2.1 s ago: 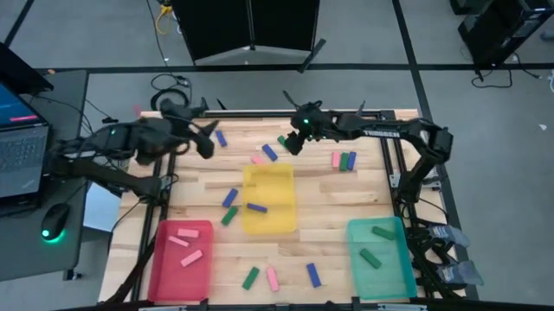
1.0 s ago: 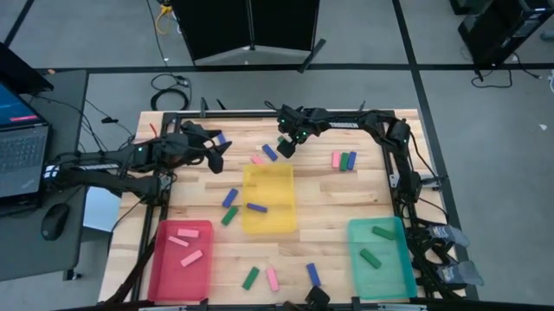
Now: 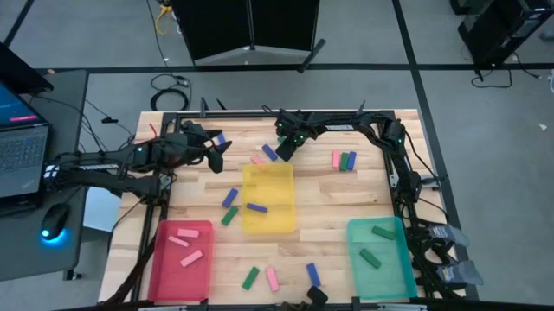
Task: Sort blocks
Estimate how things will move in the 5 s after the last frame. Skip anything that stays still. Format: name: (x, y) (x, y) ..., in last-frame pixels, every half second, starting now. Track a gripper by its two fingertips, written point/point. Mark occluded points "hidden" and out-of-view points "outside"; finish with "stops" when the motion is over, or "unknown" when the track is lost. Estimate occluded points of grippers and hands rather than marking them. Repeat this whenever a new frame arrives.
green block: (284, 142) (286, 129) hidden hidden hidden hidden (352, 221) (350, 224) (349, 225) hidden hidden
robot's right gripper: (288, 148)/(292, 144) (285, 133)/(289, 128) (328, 179)/(331, 175) (356, 223)/(359, 217) (361, 224)/(363, 221) (352, 221)/(357, 213) (347, 217)/(356, 206) (345, 217)/(355, 206) (346, 214)/(351, 210) (343, 207)/(347, 203) (365, 239)/(366, 233)

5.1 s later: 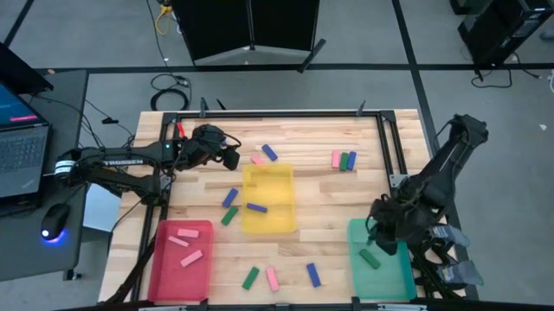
robot's left gripper: (227, 138)/(238, 145) (223, 139)/(235, 144) (213, 144)/(226, 147) (213, 140)/(227, 142) (215, 138)/(226, 140) (220, 138)/(225, 139) (246, 169)/(248, 173) (257, 196)/(260, 202) (266, 193)/(272, 210) (269, 193)/(274, 210) (259, 185)/(263, 202)
robot's right gripper: (370, 239)/(371, 233) (363, 238)/(368, 223) (335, 213)/(341, 198) (313, 217)/(317, 202) (302, 214)/(306, 201) (296, 201)/(300, 188) (299, 189)/(303, 176) (311, 164)/(319, 156) (329, 160)/(339, 155) (328, 163)/(341, 158) (328, 164)/(338, 161)

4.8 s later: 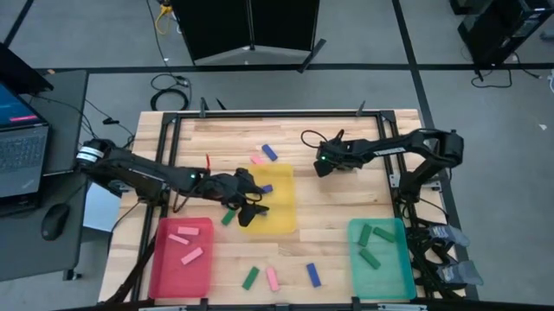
pink block: hidden hidden (275, 180) (251, 203) (214, 232) (192, 242) (182, 245) stops
robot's left gripper: (265, 192)/(269, 209) (244, 172)/(250, 189) (225, 155)/(234, 170) (216, 143)/(227, 157) (215, 141)/(226, 155) (214, 140)/(225, 153) (214, 140)/(225, 154) (209, 146)/(222, 157) (216, 168)/(230, 178) (220, 181)/(233, 192) (225, 188)/(237, 200)
robot's right gripper: (328, 164)/(339, 160) (330, 163)/(335, 161) (288, 170)/(292, 166) (248, 211)/(249, 205) (212, 239)/(212, 233) (197, 251)/(196, 245) (194, 246)/(192, 227) (202, 223)/(202, 208) (268, 176)/(274, 164) (301, 174)/(308, 163) (302, 176)/(309, 166)

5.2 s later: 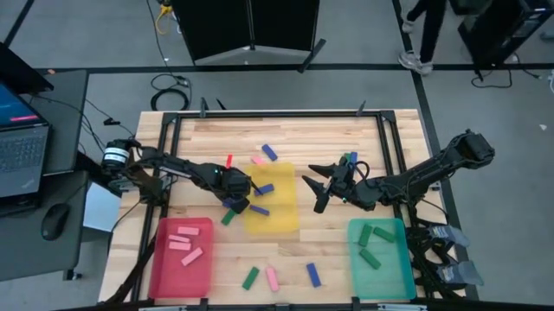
blue block: (230, 198) hidden (267, 190) (271, 194) stops
robot's left gripper: (227, 189)/(238, 200) (227, 190)/(231, 194) (262, 184)/(266, 188) (272, 182)/(280, 195) (259, 170)/(268, 184) (256, 128)/(263, 134) (269, 131)/(276, 139) (268, 131)/(275, 138) (265, 133)/(272, 140) (257, 141)/(263, 147) (234, 156)/(240, 160)

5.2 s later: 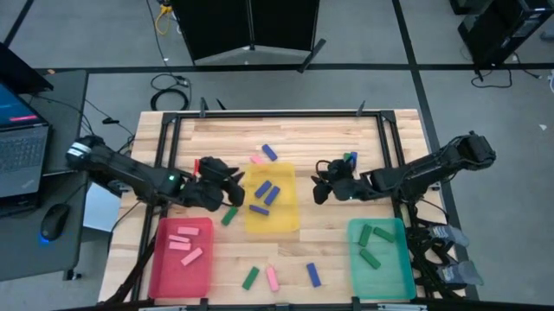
green block: (346, 162) hidden hidden hidden hidden hidden (341, 200) (370, 238) (383, 250) (386, 253) (387, 253)
robot's left gripper: (239, 168)/(244, 172) (248, 172)/(252, 176) (241, 158)/(245, 162) (236, 155)/(239, 159) (235, 154)/(239, 159) (235, 155)/(239, 159) (242, 165)/(245, 169) (238, 176)/(241, 180) (228, 192)/(233, 199) (226, 206)/(233, 215) (227, 209)/(234, 220)
robot's right gripper: (312, 177)/(317, 173) (342, 167)/(350, 165) (338, 164)/(350, 162) (335, 168)/(346, 166) (336, 166)/(344, 164) (337, 168)/(340, 167) (341, 206)/(342, 203) (380, 246)/(381, 242) (372, 247)/(377, 235) (362, 236)/(366, 224) (358, 233)/(362, 221)

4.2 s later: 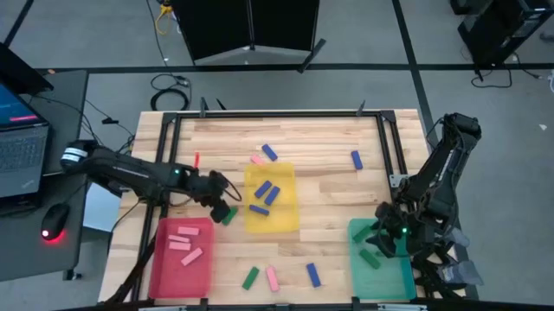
green block: (229, 216) hidden hidden hidden (255, 193) (317, 217) (356, 235) (368, 243) (370, 248) stops
robot's left gripper: (223, 202)/(229, 210) (227, 208)/(234, 218) (226, 211)/(233, 222) (226, 214)/(229, 219) (252, 191)/(255, 197) (325, 214)/(326, 220) (360, 237)/(360, 243) (363, 237)/(362, 250) (361, 222)/(360, 238) (300, 183)/(301, 193) (243, 158)/(246, 166)
robot's right gripper: (366, 241)/(370, 229) (360, 235)/(364, 223) (358, 232)/(361, 221) (357, 231)/(360, 219) (348, 219)/(351, 208) (369, 186)/(367, 171) (368, 184)/(367, 169) (368, 184)/(367, 169) (363, 171)/(369, 160) (344, 168)/(352, 161) (317, 162)/(324, 157)

